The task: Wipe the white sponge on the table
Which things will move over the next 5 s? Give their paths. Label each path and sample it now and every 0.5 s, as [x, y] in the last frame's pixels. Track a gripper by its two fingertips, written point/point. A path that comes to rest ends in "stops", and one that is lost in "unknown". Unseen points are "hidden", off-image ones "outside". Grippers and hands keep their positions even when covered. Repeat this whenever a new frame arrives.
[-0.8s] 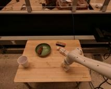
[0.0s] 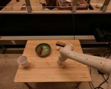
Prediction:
white sponge: [62, 65] [52, 68] [51, 70] [53, 70] [56, 71] [57, 69] [58, 68] [59, 66] [60, 64] [58, 63] [55, 63]
robot's right gripper: [61, 61]/[60, 62] [52, 64]/[51, 66] [50, 67]/[49, 68] [53, 68]/[52, 69] [55, 68]/[54, 69] [58, 63]/[57, 64] [60, 59]/[59, 60] [59, 60]/[58, 61] [60, 61]/[59, 61] [61, 60]/[59, 60] [57, 60]/[56, 61]

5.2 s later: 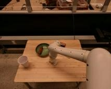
white sponge: [54, 63] [50, 65] [58, 69] [64, 68] [63, 65] [59, 61] [59, 66] [60, 72] [68, 73] [66, 69] [60, 64]
robot's right gripper: [53, 60]/[52, 61] [50, 62]/[49, 64] [56, 66]/[55, 68] [64, 67]/[64, 68] [63, 62]/[62, 63] [57, 59]/[57, 60] [57, 63]/[56, 64] [59, 69]/[58, 70] [67, 69]/[66, 71] [66, 65]/[65, 66] [57, 58]/[56, 59]

